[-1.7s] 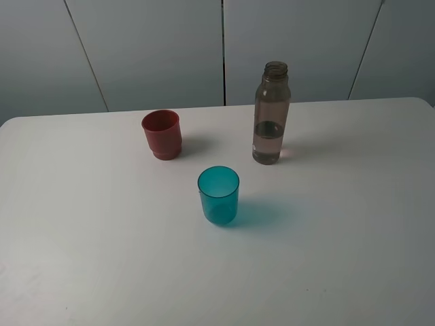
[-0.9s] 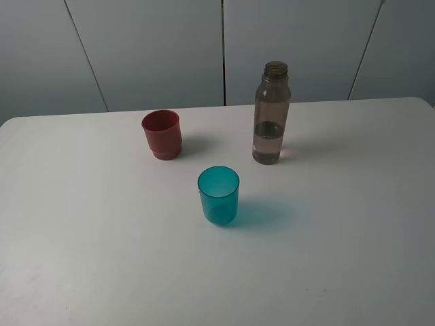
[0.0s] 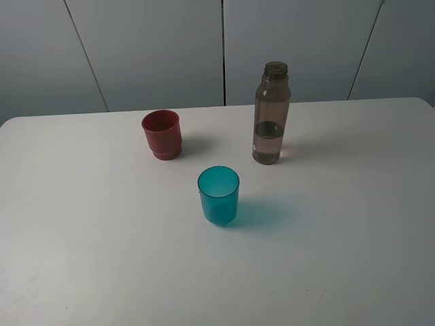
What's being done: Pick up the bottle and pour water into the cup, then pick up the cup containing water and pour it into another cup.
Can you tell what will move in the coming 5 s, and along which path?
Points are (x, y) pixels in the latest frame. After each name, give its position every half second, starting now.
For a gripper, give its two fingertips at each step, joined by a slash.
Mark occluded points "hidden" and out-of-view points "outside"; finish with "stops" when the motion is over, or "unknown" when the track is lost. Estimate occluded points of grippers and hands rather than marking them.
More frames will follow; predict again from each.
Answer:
black robot gripper: outside outside (355, 74)/(389, 67) (292, 99)/(332, 88) (264, 121)/(306, 108) (253, 118)/(291, 106) (250, 111)/(287, 99) (246, 106)/(282, 93) (241, 109)/(277, 97) (242, 110)/(274, 100) (245, 107)/(273, 98)

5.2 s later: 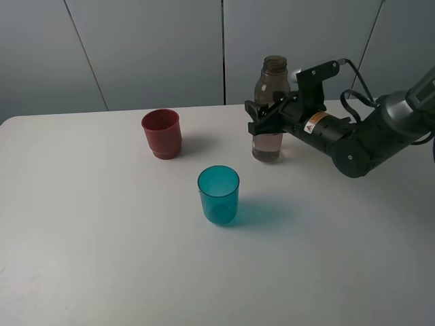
smoky transparent bottle: (271, 111) (289, 111) (297, 116) (293, 128) (289, 141) (289, 133) (288, 125) (285, 122) (278, 123) (278, 121) (277, 116)
black robot gripper: (245, 106)/(273, 96) (261, 114)/(291, 93) (270, 126)/(298, 95) (272, 145)/(288, 105) (273, 164)/(277, 114) (278, 157)/(272, 109) (279, 150)/(266, 104) (278, 147)/(260, 103) (274, 148)/(250, 108) (275, 146)/(247, 109) (274, 142)/(246, 105)

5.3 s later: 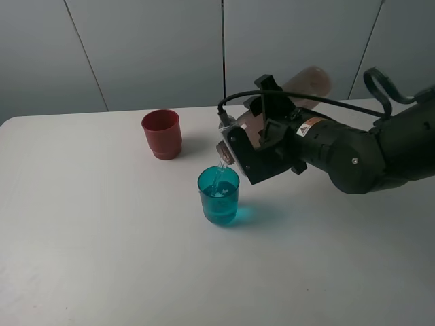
smoky transparent bottle: (277, 114) (273, 111) (269, 108) (267, 107) (265, 107) (262, 108) (259, 113) (254, 114) (257, 94) (275, 85) (277, 98)
black robot gripper: (274, 139)/(245, 103) (272, 135)/(241, 101) (269, 132)/(236, 99) (268, 131)/(233, 98) (267, 130)/(231, 99) (263, 132)/(230, 99) (256, 138)/(234, 96) (244, 137)/(240, 89) (233, 103)/(259, 70) (248, 83)/(279, 70) (252, 96)/(280, 84)

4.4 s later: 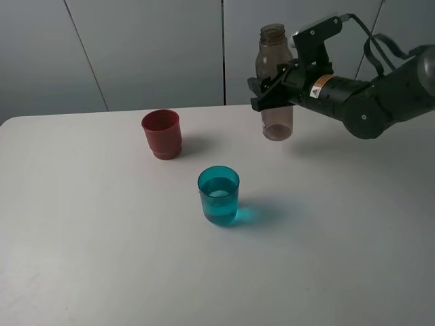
smoky transparent bottle: (275, 84) (277, 97) (279, 106) (281, 107) (284, 110) stops
black robot gripper: (248, 81)/(279, 69) (251, 94)/(280, 82) (252, 103)/(283, 91) (248, 103)/(288, 90) (255, 60)/(296, 49) (276, 30)/(318, 22) (310, 53)/(353, 42) (286, 164)/(338, 123) (281, 206)/(330, 158) (264, 210)/(311, 162) (236, 219)/(275, 170)

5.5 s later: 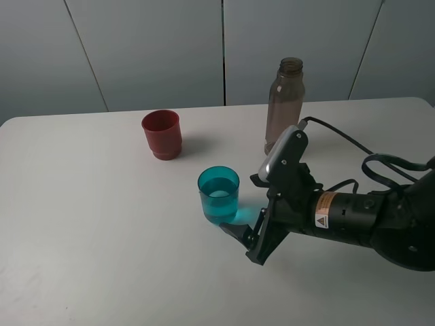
teal transparent cup: (219, 195) (219, 195) (219, 195) (219, 195) (219, 194) (220, 193) (219, 193) (216, 179) (214, 160) (207, 133) (198, 115)
black robot gripper: (220, 225)/(250, 177) (206, 223)/(235, 177) (204, 219)/(233, 174) (205, 218)/(233, 175) (207, 215)/(235, 178) (208, 213)/(232, 179) (208, 213)/(231, 179) (204, 200)/(228, 165) (203, 181)/(228, 148) (196, 150)/(221, 121) (185, 124)/(210, 102)

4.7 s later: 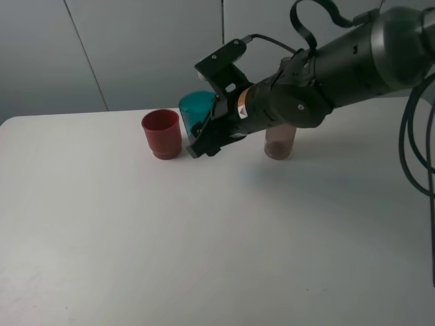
teal transparent cup: (201, 119) (195, 112) (189, 107) (186, 100) (188, 92) (188, 86) (183, 82) (182, 77) (182, 78) (183, 79) (183, 83)
black robot gripper: (191, 132)/(215, 107) (181, 119)/(207, 98) (173, 114)/(199, 93) (171, 108)/(196, 86) (174, 104)/(196, 78) (175, 101)/(194, 71) (171, 102)/(189, 67) (173, 99)/(188, 60) (177, 102)/(188, 59) (181, 105)/(188, 58) (187, 108)/(187, 59)

